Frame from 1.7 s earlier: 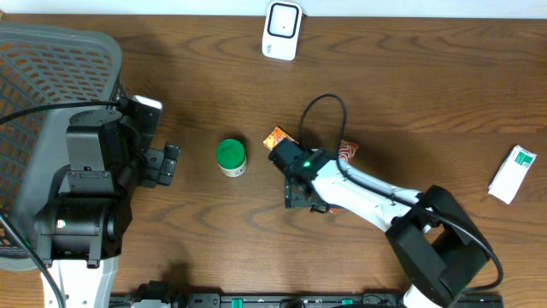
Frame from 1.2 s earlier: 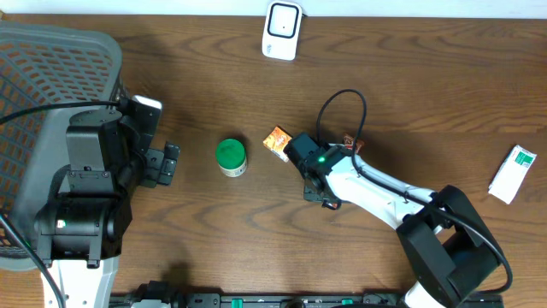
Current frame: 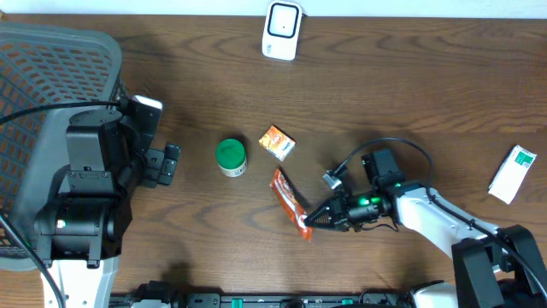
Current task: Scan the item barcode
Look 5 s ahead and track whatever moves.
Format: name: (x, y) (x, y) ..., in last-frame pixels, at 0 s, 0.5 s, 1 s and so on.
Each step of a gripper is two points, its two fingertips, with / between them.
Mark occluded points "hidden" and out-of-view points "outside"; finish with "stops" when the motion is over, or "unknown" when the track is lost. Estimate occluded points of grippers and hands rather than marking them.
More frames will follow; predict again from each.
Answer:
red candy bar: (291, 204) (299, 199) (301, 198) (301, 198) (299, 199) (298, 186) (304, 174) (311, 162) (305, 126) (297, 92) hidden
robot's right gripper: (308, 223)/(308, 223) (319, 203)/(344, 208) (310, 197)/(335, 194) (293, 198)/(308, 195) (300, 208)/(303, 208) (298, 198)/(298, 198) (305, 189)/(305, 189) (307, 181)/(307, 181) (297, 124)/(297, 124) (307, 88)/(307, 88) (299, 64)/(299, 64)

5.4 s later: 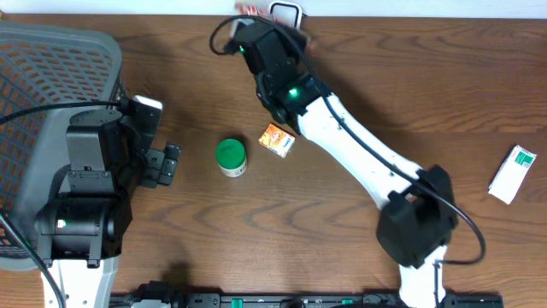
red candy bar: (275, 26) (297, 19) (291, 36) (343, 30) (374, 26) hidden (484, 161) (479, 160) stops
robot's right gripper: (287, 29)/(287, 29) (305, 18)/(305, 18) (298, 32)/(298, 32) (306, 27)/(306, 27) (470, 56)/(470, 56) (508, 145)/(508, 145) (461, 131)/(507, 141) (321, 101)/(356, 116) (269, 115)/(301, 140) (265, 120)/(298, 140) (264, 137)/(297, 153)

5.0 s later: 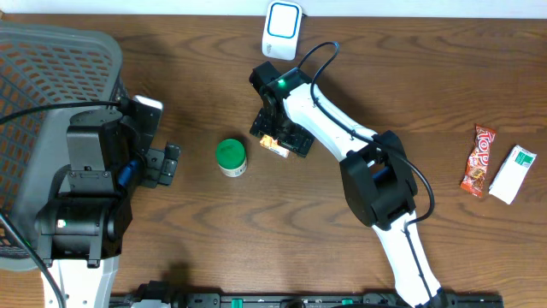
small orange packet: (277, 140) (285, 142) (302, 160) (304, 182) (300, 191) (301, 190) (303, 190) (305, 188) (304, 187) (315, 200) (302, 198)
robot's right gripper: (264, 137)/(297, 153) (278, 143)/(292, 148) (291, 152)/(307, 155) (291, 194)/(309, 190) (279, 202)/(314, 194) (284, 192)/(322, 185) (287, 199)/(323, 190) (292, 198)/(321, 193) (294, 189)/(313, 185) (303, 204)/(326, 199) (286, 206)/(311, 206)

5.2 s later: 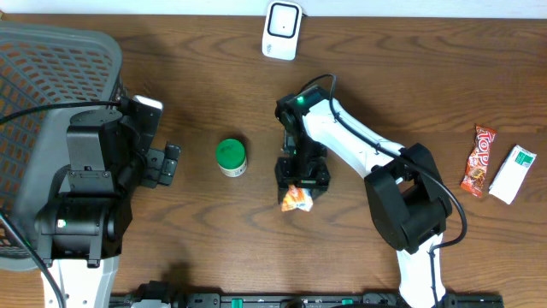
small orange packet: (297, 198) (281, 128) (269, 56) (275, 19) (290, 19) hidden (425, 74) hidden hidden (508, 162) (508, 162)
robot's right gripper: (281, 200)/(305, 201) (265, 134)/(286, 134) (259, 48)/(281, 46) (267, 17)/(287, 15) (279, 14)/(299, 14) (315, 30)/(335, 29) (461, 92)/(482, 97) (503, 144)/(540, 163) (400, 69)/(440, 91) (242, 121)/(283, 110) (214, 159)/(251, 143)

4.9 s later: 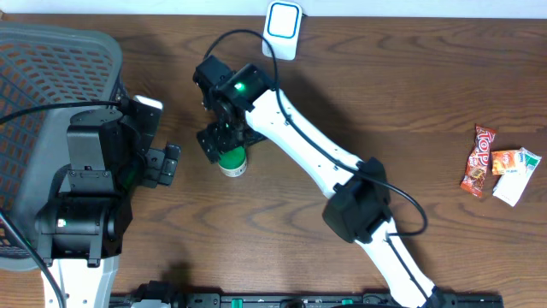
white jar with green lid: (231, 157) (230, 159) (228, 167) (239, 172) (233, 187) (227, 208) stops
robot's left gripper: (112, 127)/(165, 144) (112, 127)/(165, 144) (112, 127)/(165, 144) (112, 127)/(165, 144) (112, 127)/(165, 144) (112, 127)/(165, 144) (112, 127)/(165, 144) (112, 127)/(165, 144) (108, 114)/(160, 137) (92, 177)/(160, 202) (99, 199)/(164, 224)
robot's right gripper: (212, 156)/(249, 140) (218, 156)/(255, 140) (206, 171)/(241, 153) (226, 149)/(263, 138) (240, 163)/(273, 151) (233, 179)/(267, 164) (218, 167)/(262, 162) (209, 176)/(252, 180) (221, 171)/(263, 172) (207, 185)/(249, 179) (211, 218)/(248, 207)

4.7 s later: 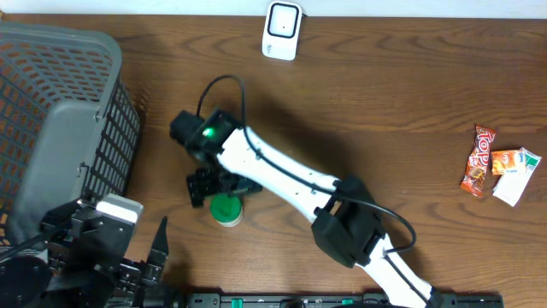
white jar with green lid: (227, 208) (232, 205) (235, 203) hidden (231, 160) (244, 160) (256, 161) hidden hidden (258, 160) (258, 160)
robot's left gripper: (96, 194)/(162, 218) (101, 203)/(165, 228) (103, 208)/(166, 233) (103, 208)/(166, 233) (103, 208)/(166, 233) (105, 213)/(167, 238) (105, 214)/(167, 239) (105, 215)/(167, 240) (105, 215)/(167, 240) (107, 220)/(168, 245) (107, 220)/(168, 245)
robot's right gripper: (204, 204)/(246, 195) (220, 221)/(246, 213) (239, 198)/(258, 176) (247, 178)/(267, 143) (229, 129)/(231, 128) (228, 143)/(228, 143) (246, 167)/(246, 167) (260, 187)/(283, 175) (231, 173)/(272, 180) (245, 153)/(273, 175) (246, 162)/(269, 167)

